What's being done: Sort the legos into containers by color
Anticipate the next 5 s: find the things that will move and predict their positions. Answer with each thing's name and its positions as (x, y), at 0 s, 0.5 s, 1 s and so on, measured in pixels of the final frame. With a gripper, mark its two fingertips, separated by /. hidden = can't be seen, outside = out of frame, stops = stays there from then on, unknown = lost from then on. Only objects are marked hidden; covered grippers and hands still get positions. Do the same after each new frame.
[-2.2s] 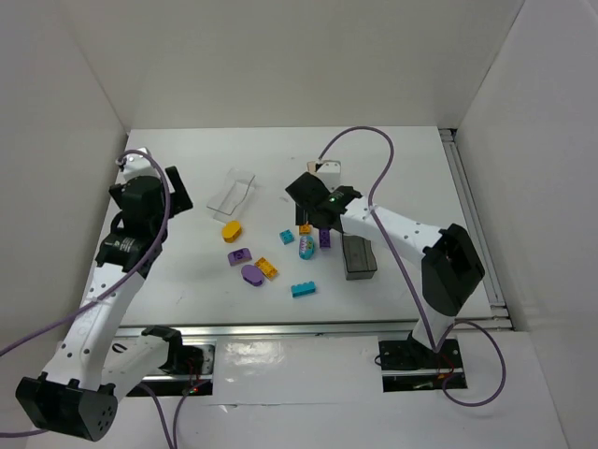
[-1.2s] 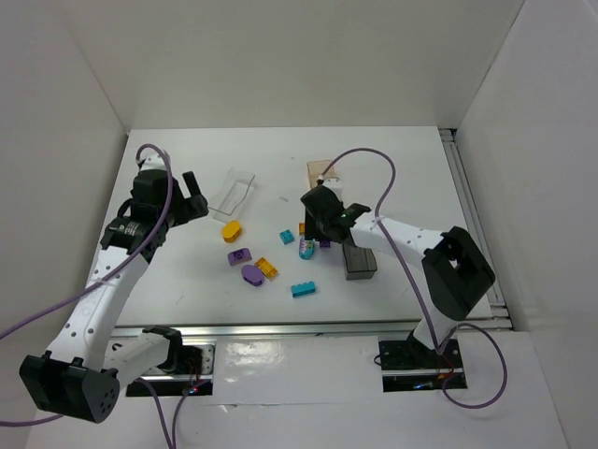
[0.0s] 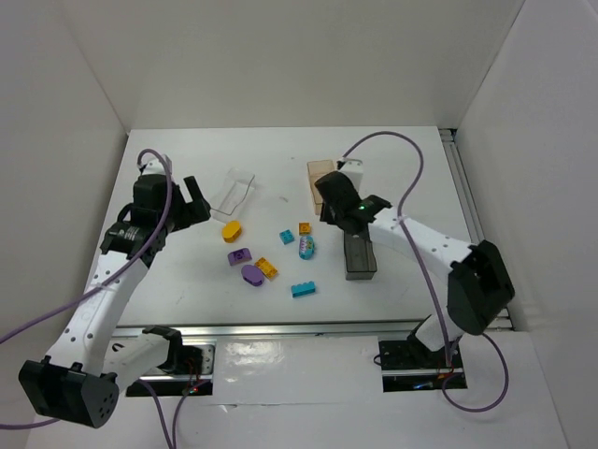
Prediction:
printed teal oval brick: (306, 247) (306, 247) (306, 247) (306, 247) (316, 214) (325, 183) (321, 187) stops
small teal square brick: (287, 237) (287, 237) (287, 237) (287, 237) (287, 237) (287, 237) (287, 237) (287, 237) (287, 237) hidden (319, 192)
robot's left gripper: (174, 215)/(206, 206) (183, 222)/(215, 213) (180, 222)/(212, 213) (178, 223)/(210, 214) (177, 223)/(209, 215) (171, 223)/(204, 215) (171, 224)/(204, 216) (168, 229)/(201, 219) stops
robot's right gripper: (328, 212)/(340, 213) (351, 232)/(368, 235) (306, 230)/(336, 230) (299, 247)/(321, 245) (304, 221)/(319, 221) (320, 177)/(334, 179) (304, 197)/(328, 196) (274, 237)/(294, 228) (276, 236)/(290, 230) (282, 235)/(291, 231) (313, 179)/(323, 178)

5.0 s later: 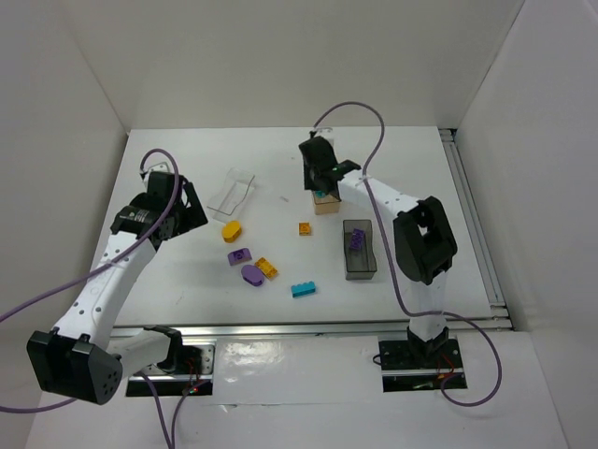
small teal square brick: (319, 192) hidden (328, 203) hidden hidden hidden hidden (328, 203) stops
small yellow square brick: (305, 228) (305, 228) hidden hidden hidden hidden (235, 188) hidden hidden hidden (235, 185)
rounded yellow brick: (232, 231) (232, 231) (232, 231) (232, 231) (232, 231) (232, 231) (232, 231) (231, 234) (237, 231) (247, 226) hidden
robot's left gripper: (166, 230)/(198, 218) (162, 227)/(195, 215) (162, 227)/(195, 215) (161, 227)/(194, 215) (160, 228)/(193, 215) (173, 243)/(203, 228) (198, 243)/(224, 234) (209, 233)/(238, 230) (231, 234)/(244, 233) (238, 224)/(250, 223) (228, 184)/(239, 182)
robot's right gripper: (311, 182)/(321, 182) (314, 196)/(335, 195) (298, 230)/(325, 228) (296, 231)/(307, 230) (274, 210)/(285, 209) (229, 189)/(243, 187) (260, 197)/(286, 192) (314, 199)/(344, 201) (317, 203)/(347, 206) (320, 206)/(351, 209) (318, 208)/(349, 210)

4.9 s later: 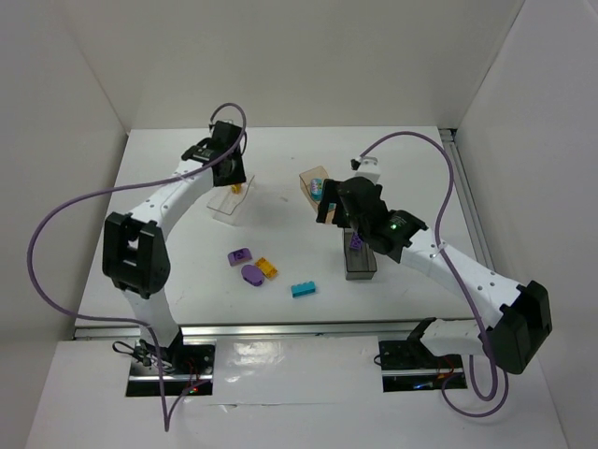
long yellow brick: (266, 268) (266, 268) (266, 268) hidden hidden hidden hidden (238, 193) stops
robot's left gripper: (228, 182)/(240, 180) (219, 192)/(247, 188) (190, 159)/(223, 151) (184, 188)/(217, 181) (173, 197)/(205, 186) (156, 219)/(187, 202) (150, 220)/(181, 203) (149, 225)/(180, 208) (150, 227)/(181, 210) (153, 228)/(184, 211) (160, 227)/(190, 213)
robot's right gripper: (320, 207)/(351, 209) (280, 263)/(307, 252) (275, 291)/(295, 275) (262, 274)/(273, 265) (256, 244)/(265, 239) (234, 192)/(243, 187) (244, 199)/(264, 190) (235, 272)/(258, 252) (244, 271)/(255, 262) (303, 236)/(318, 233) (347, 237)/(372, 241)

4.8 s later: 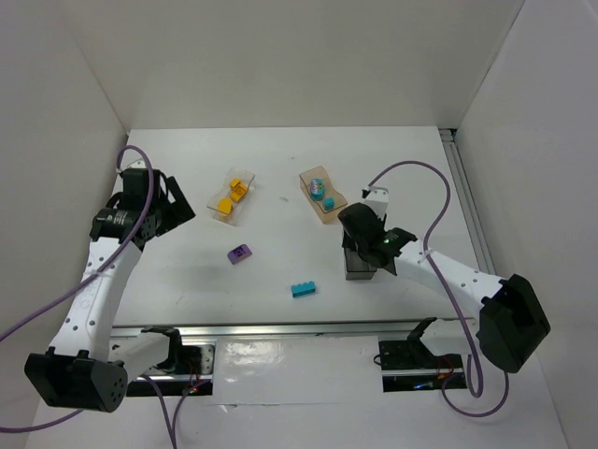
curved purple brick: (239, 254) (239, 254) hidden hidden hidden hidden (360, 261) hidden hidden hidden (360, 263)
robot's left gripper: (159, 228)/(188, 212) (160, 227)/(190, 212) (159, 227)/(189, 212) (159, 227)/(189, 212) (159, 227)/(189, 212) (184, 229)/(213, 220) (247, 258)/(273, 266) (231, 232)/(260, 235) (202, 220)/(232, 217) stops
robot's right gripper: (350, 235)/(365, 237) (322, 236)/(349, 235) (247, 277)/(272, 261) (238, 257)/(261, 241) (245, 244)/(253, 238) (295, 227)/(307, 225) (358, 236)/(371, 238) (313, 243)/(342, 237) (298, 292)/(320, 272) (299, 296)/(317, 276) (296, 276)/(301, 270)

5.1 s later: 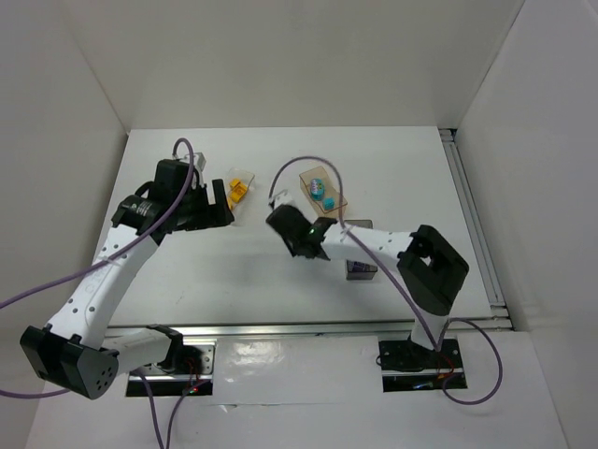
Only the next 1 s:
robot's right gripper: (297, 243)/(303, 239) (312, 188)/(326, 186) (350, 170)/(381, 178)

